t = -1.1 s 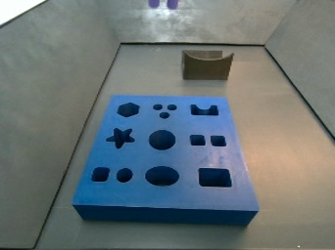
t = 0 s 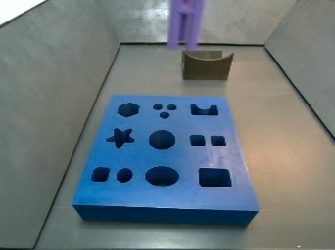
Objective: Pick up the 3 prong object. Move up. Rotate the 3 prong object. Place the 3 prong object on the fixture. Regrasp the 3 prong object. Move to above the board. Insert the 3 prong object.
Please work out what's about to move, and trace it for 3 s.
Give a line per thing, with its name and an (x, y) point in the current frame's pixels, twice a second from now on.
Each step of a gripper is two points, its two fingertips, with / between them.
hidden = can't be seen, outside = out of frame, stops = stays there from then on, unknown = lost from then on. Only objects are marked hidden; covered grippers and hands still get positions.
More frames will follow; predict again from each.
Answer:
purple three-prong object: (187, 2) (194, 21) (181, 45) (166, 58) (156, 65) (164, 63) (163, 62)
gripper: outside (212, 9)/(183, 7) (196, 45)/(171, 41) (172, 65)/(154, 58) (162, 68)/(148, 59) (170, 65)/(157, 57) (167, 64)/(154, 56)

